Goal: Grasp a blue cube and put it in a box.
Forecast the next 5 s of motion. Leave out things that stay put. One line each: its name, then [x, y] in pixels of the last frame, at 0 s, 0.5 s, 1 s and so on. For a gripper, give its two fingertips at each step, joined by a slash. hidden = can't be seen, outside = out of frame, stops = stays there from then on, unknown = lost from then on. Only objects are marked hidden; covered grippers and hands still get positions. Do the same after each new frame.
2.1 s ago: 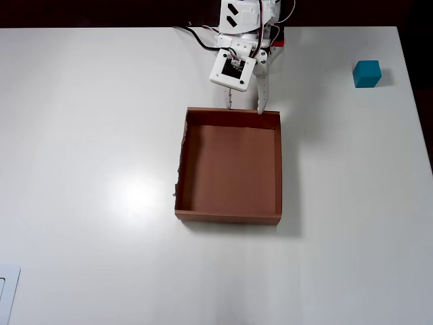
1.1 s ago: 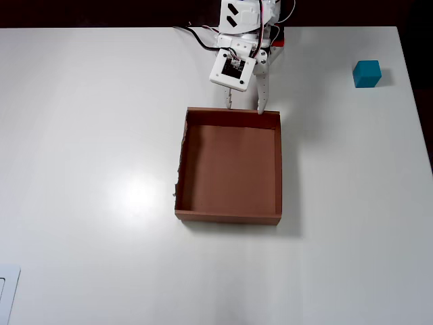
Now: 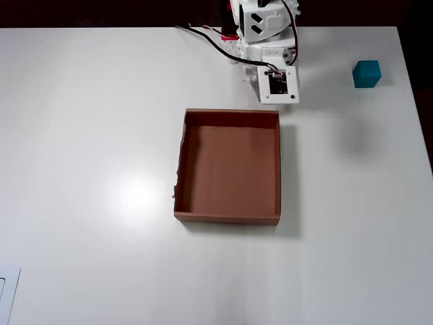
blue cube: [367, 74] [367, 74] [367, 74] [367, 74] [367, 74] [367, 74] [367, 74] [367, 76] [367, 79] [368, 83] [372, 83]
white robot gripper: [260, 102]/[290, 104] [305, 76]/[333, 59] [342, 61]/[361, 34] [368, 70]/[374, 40] [371, 86]/[371, 54] [369, 86]/[367, 54] [369, 88]/[368, 58] [367, 90]/[367, 62] [364, 92]/[366, 66] [364, 93]/[367, 70] [370, 91]/[371, 70]

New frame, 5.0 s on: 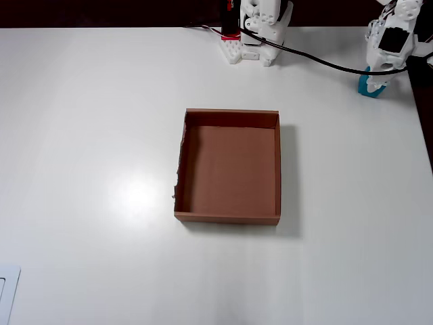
blue cube: [372, 83] [388, 76] [376, 91] [334, 111] [278, 115] [243, 125] [224, 144] [221, 151] [223, 153] stops
white robot gripper: [370, 91]/[371, 70] [384, 84]/[385, 64] [367, 97]/[382, 79] [321, 114]/[345, 105] [264, 116]/[294, 116] [230, 123]/[260, 128] [211, 138]/[239, 148] [210, 144]/[236, 154] [214, 149]/[238, 158] [214, 151]/[243, 160] [211, 138]/[250, 150]

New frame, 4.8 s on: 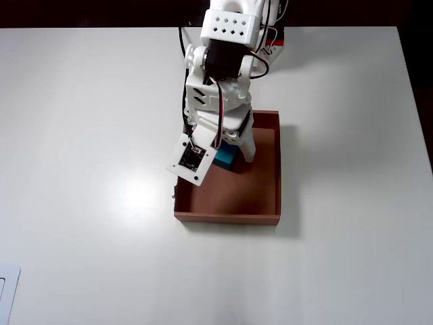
white robot gripper: [211, 149]/[249, 161] [210, 121]/[252, 134] [225, 86]/[261, 94] [232, 94]/[259, 100] [234, 100]/[261, 106] [234, 105]/[262, 112] [235, 108]/[264, 116] stops

